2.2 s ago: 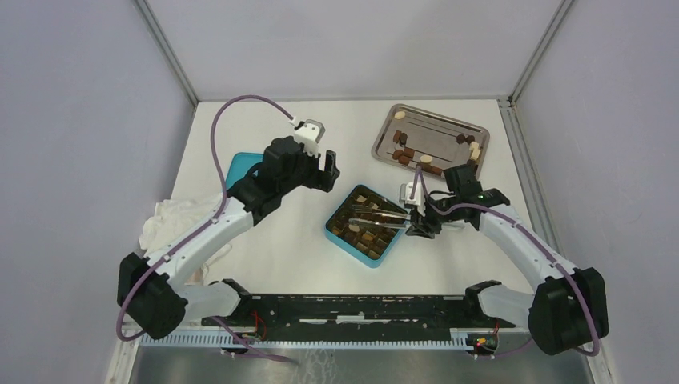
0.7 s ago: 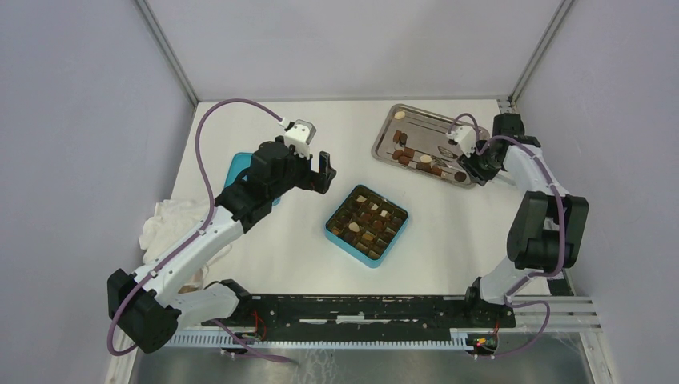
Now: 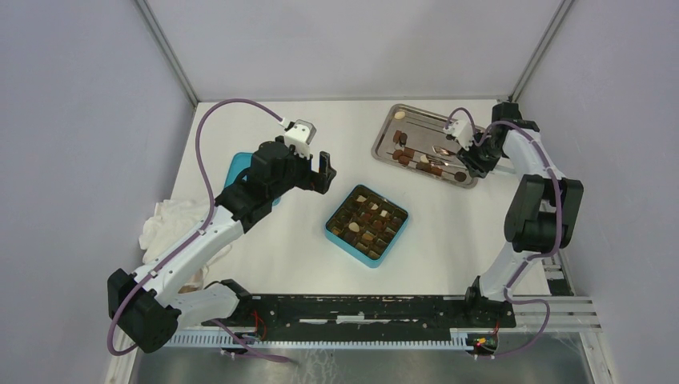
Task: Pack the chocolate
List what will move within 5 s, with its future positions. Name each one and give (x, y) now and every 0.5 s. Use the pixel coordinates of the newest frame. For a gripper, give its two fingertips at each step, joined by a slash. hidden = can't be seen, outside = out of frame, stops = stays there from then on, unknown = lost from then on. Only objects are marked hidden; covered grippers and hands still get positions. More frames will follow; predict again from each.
metal tongs: (474, 162) (469, 162) (466, 161) (465, 161) (465, 154) (447, 175) (432, 209) (427, 225) stops
round white chocolate: (426, 159) (426, 159) (426, 159) (426, 159) (422, 142) (395, 160) (374, 202) (369, 224) (368, 233) stops
robot's left gripper: (307, 160)/(335, 171) (307, 161)/(335, 171) (307, 161)/(335, 171) (307, 161)/(335, 171) (307, 161)/(335, 171) (316, 165)/(341, 176) (332, 180)/(347, 187) (338, 201)/(346, 205) (341, 203)/(348, 207) (348, 204)/(348, 204) (341, 194)/(341, 194)
robot's right gripper: (472, 175)/(478, 166) (470, 174)/(475, 164) (466, 174)/(471, 166) (466, 173)/(470, 166) (465, 162)/(470, 155) (449, 178)/(452, 169) (428, 224)/(428, 214) (427, 237)/(426, 226) stops

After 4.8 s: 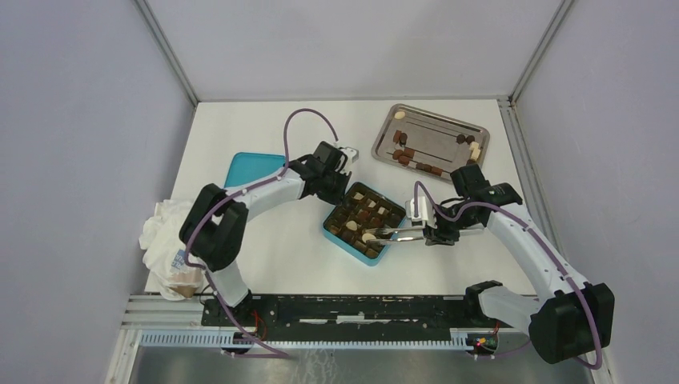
metal tongs: (424, 234) (423, 224) (414, 227) (406, 230) (406, 224) (410, 214) (452, 179) (468, 164) (462, 159) (455, 155) (452, 154)
round white chocolate: (368, 238) (366, 227) (361, 233) (357, 237) (356, 238) (356, 239) (353, 241) stops
robot's right gripper: (425, 242)/(424, 232) (424, 231)/(423, 221) (417, 235)/(415, 224) (413, 234)/(411, 224) (412, 239)/(410, 226) (413, 223)/(412, 214) (464, 182)/(468, 175) (466, 176)/(470, 169) (457, 167)/(462, 159) (453, 167)/(458, 158) (451, 166)/(456, 157)

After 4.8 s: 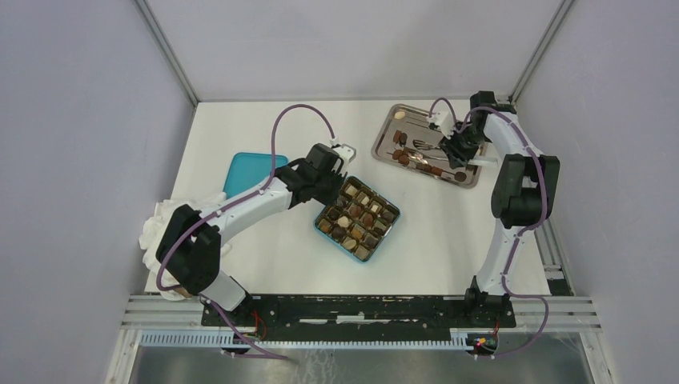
metal tongs: (453, 154) (451, 153) (452, 154) (453, 162) (437, 197) (424, 232) (421, 235) (418, 237) (416, 240) (417, 224) (446, 189)
square brown chocolate: (408, 153) (408, 153) (409, 151) (405, 153) (379, 190) (367, 234) (365, 238) (364, 242) stops
robot's right gripper: (452, 167)/(456, 158) (451, 163)/(454, 157) (452, 165)/(455, 159) (454, 170)/(457, 163) (434, 211)/(435, 201) (426, 242)/(424, 232) (421, 246)/(420, 236) (421, 245)/(420, 236) (421, 247)/(419, 235) (415, 240)/(414, 228) (440, 189)/(443, 183)

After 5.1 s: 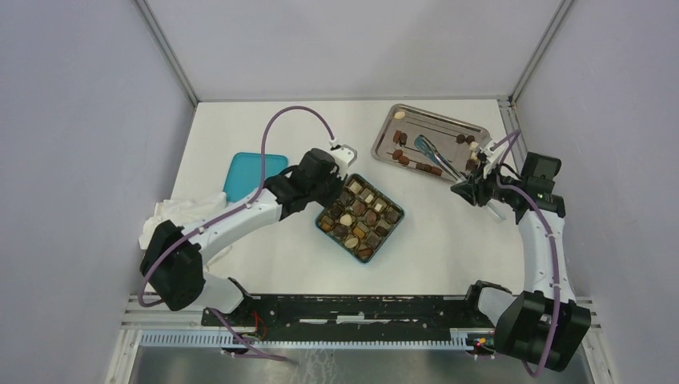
metal tongs: (457, 177) (458, 181) (457, 183) (455, 186) (453, 191) (451, 199) (449, 207) (448, 212) stops
robot's left gripper: (339, 195)/(339, 195) (338, 189)/(338, 189) (344, 195)/(344, 195) (330, 195)/(337, 197) (297, 150)/(326, 159) (298, 156)/(326, 164) (298, 156)/(326, 164) (299, 158)/(327, 165) (281, 167)/(304, 170) (273, 179)/(282, 179) (280, 183)/(286, 183)
robot's right gripper: (451, 186)/(455, 182) (449, 191)/(454, 187) (449, 192)/(455, 187) (448, 192)/(454, 188) (447, 200)/(453, 195) (443, 215)/(449, 210) (444, 223)/(455, 213) (446, 214)/(464, 198) (427, 187)/(444, 162) (417, 201)/(431, 179) (417, 201)/(431, 179)

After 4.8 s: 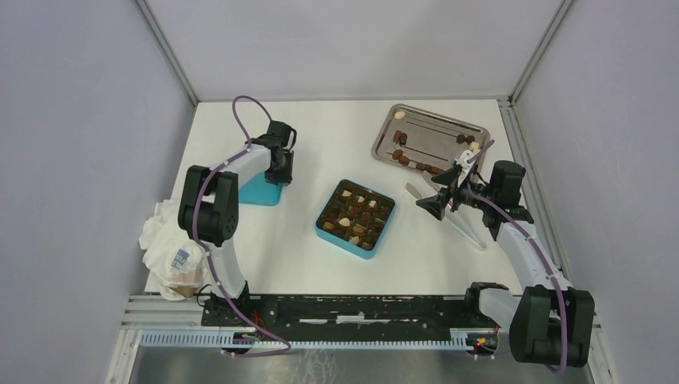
teal lid: (255, 178) (255, 178) (260, 178) (268, 174) (283, 160) (320, 152) (360, 151) (389, 150) (394, 153) (399, 155) (399, 157)
robot's left gripper: (278, 183)/(286, 184) (283, 185)/(283, 185) (287, 177)/(287, 177) (288, 174)/(288, 174) (294, 157)/(294, 157) (323, 146)/(323, 146) (374, 142)/(374, 142) (404, 139)/(404, 139) (416, 145)/(416, 145) (405, 153)/(420, 135) (364, 164)/(382, 153)
robot's right gripper: (417, 201)/(431, 179) (417, 202)/(430, 179) (416, 204)/(429, 182) (414, 208)/(425, 184) (402, 216)/(410, 190) (394, 216)/(403, 189) (387, 204)/(402, 179) (392, 190)/(414, 170) (408, 173)/(422, 166) (413, 171)/(416, 170) (409, 167)/(411, 165)

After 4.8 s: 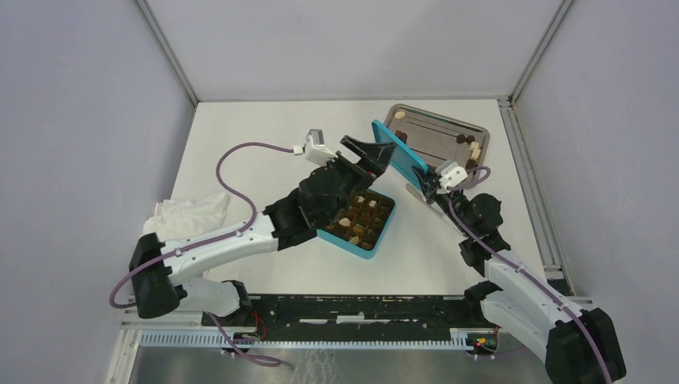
teal lid: (401, 156) (396, 159) (393, 159) (397, 156) (394, 152) (392, 148) (387, 143) (358, 141) (340, 154) (341, 163) (355, 171)
robot's left gripper: (376, 160)/(394, 144) (335, 171)/(356, 170) (337, 170)/(347, 158) (364, 161)/(370, 140) (380, 160)/(387, 138) (387, 151)/(387, 150) (375, 142)/(376, 141) (347, 134)/(347, 133) (324, 154)/(325, 154) (331, 164)/(331, 165) (340, 169)/(341, 170)
robot's right gripper: (413, 165)/(415, 164) (410, 179)/(411, 176) (415, 165)/(417, 163) (410, 159)/(411, 157) (406, 161)/(407, 159) (402, 171)/(404, 164) (401, 190)/(410, 160) (410, 213)/(415, 178) (404, 220)/(409, 186) (403, 214)/(409, 185) (400, 206)/(408, 187)

